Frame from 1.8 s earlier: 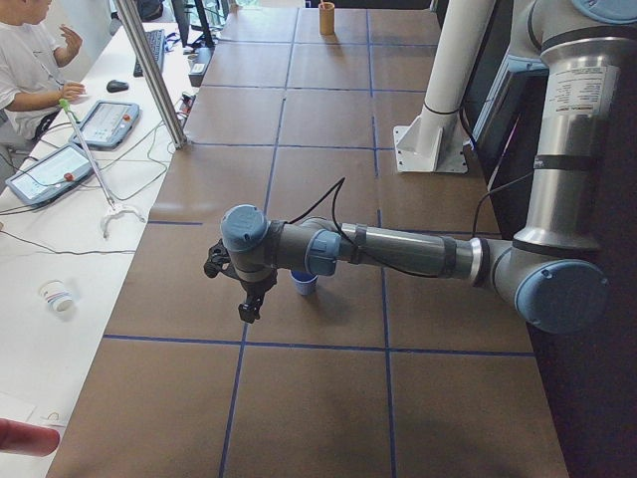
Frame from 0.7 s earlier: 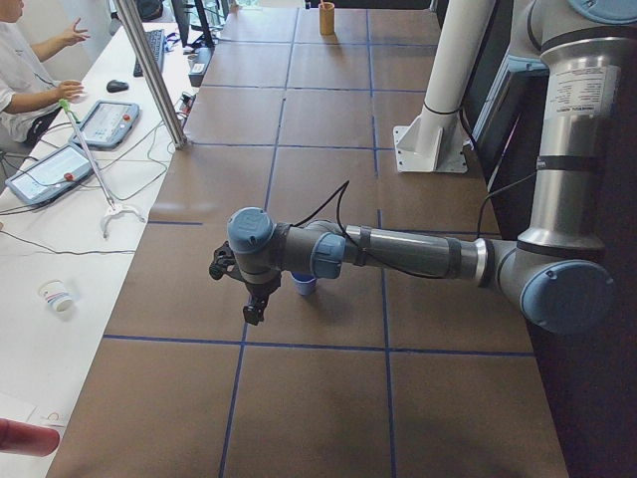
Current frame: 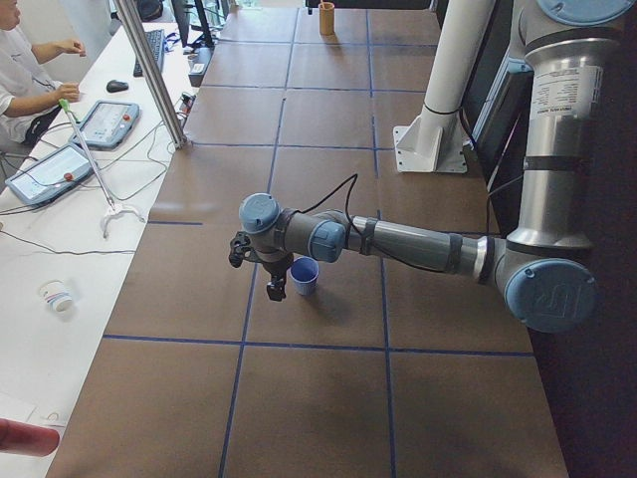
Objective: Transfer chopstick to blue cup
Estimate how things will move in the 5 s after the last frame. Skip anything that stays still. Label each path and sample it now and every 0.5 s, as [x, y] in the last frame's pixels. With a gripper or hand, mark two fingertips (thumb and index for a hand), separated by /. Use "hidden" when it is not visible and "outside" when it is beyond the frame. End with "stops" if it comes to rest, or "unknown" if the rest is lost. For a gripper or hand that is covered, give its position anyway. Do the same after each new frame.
blue cup: [305, 276] [305, 276] [305, 276] [306, 276] [307, 235] [309, 190] [312, 159] [314, 147] [317, 135] stops
hand on the left: [80, 52]/[85, 53] [49, 22]/[37, 30] [49, 24]/[38, 27] [49, 23]/[38, 24] [47, 20]/[37, 22] [44, 17]/[36, 21] stops
robot's left gripper: [283, 296]/[290, 266] [289, 294]/[297, 265] [299, 291]/[305, 264] [299, 299]/[305, 275] [298, 283]/[299, 278] [292, 221]/[292, 220] [315, 153]/[315, 152] [315, 136]/[315, 135] [318, 136]/[318, 135] [318, 139]/[318, 135] [313, 136]/[314, 119]

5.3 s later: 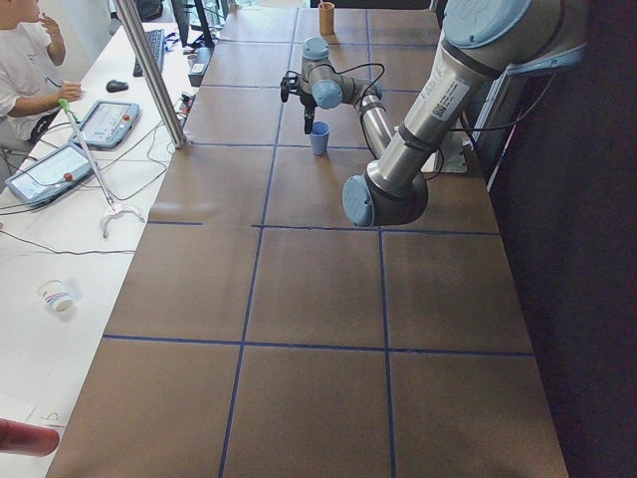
hand on the left: [44, 14]/[37, 19] [44, 15]/[38, 19] [45, 20]/[39, 22] [47, 25]/[41, 25] [63, 37]/[65, 39] [70, 39]/[78, 44] [79, 48]/[86, 50] [89, 64]/[95, 63] [88, 68]/[94, 68] [61, 36]/[56, 42] [40, 9]/[25, 21]
robot's left gripper: [307, 134]/[309, 116] [303, 137]/[305, 118] [305, 138]/[306, 119] [305, 137]/[306, 118] [306, 134]/[307, 114] [307, 133]/[307, 114] [306, 134]/[307, 114] [306, 134]/[307, 114] [305, 133]/[305, 113] [295, 139]/[296, 119] [284, 148]/[286, 128]
robot's right gripper: outside outside outside outside outside outside outside outside outside outside [282, 17]/[282, 17]

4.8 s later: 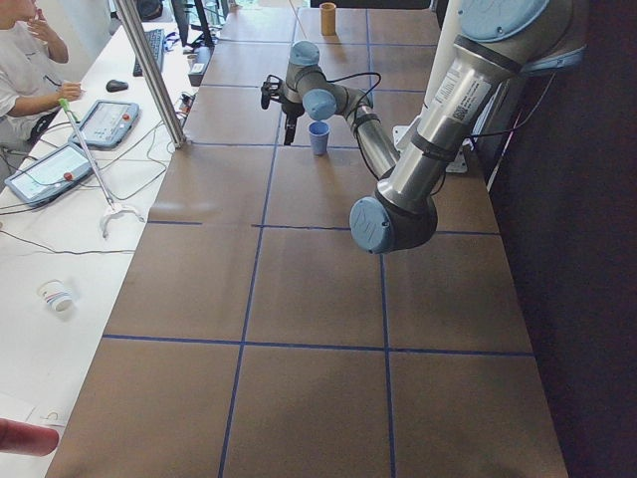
pink chopstick: [298, 19] hidden hidden hidden hidden hidden hidden hidden hidden [314, 121] [314, 121]
robot's left gripper: [288, 145]/[290, 125] [281, 153]/[283, 133] [275, 161]/[279, 142] [275, 161]/[279, 141] [275, 161]/[280, 141] [276, 161]/[280, 141] [275, 161]/[279, 141] [267, 178]/[276, 159] [239, 225]/[256, 205] [212, 282]/[236, 258] [215, 319]/[240, 291]
robot's right gripper: outside [279, 38]/[280, 38] [286, 71]/[287, 71] [289, 82]/[290, 82] [297, 93]/[298, 93] [304, 102]/[305, 102] [303, 94]/[310, 93] [302, 73]/[307, 68] [298, 43]/[299, 35] [302, 17]/[301, 9] [311, 1]/outside

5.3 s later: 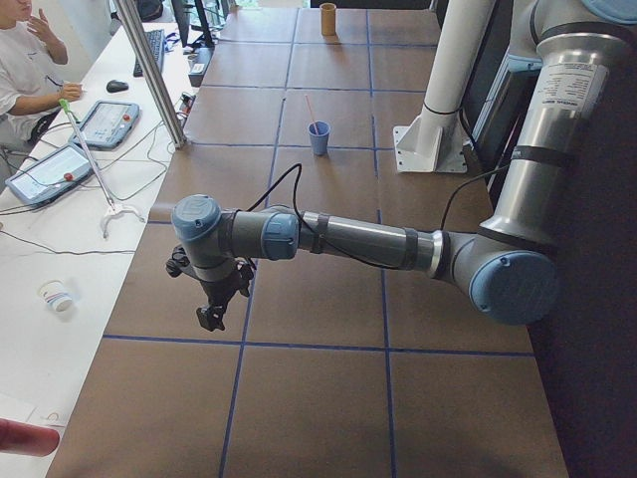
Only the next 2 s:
hand on the left: [41, 9]/[27, 18] [39, 10]/[28, 19] [43, 20]/[34, 28] [56, 55]/[51, 60] [62, 84]/[63, 96]
hand on the right: [74, 84]/[82, 87] [74, 84]/[82, 87] [74, 84]/[82, 87] [69, 84]/[77, 87] [57, 84]/[65, 90]
robot's left gripper: [223, 327]/[245, 297] [232, 312]/[248, 280] [236, 316]/[253, 284] [230, 317]/[249, 286] [237, 327]/[254, 294]

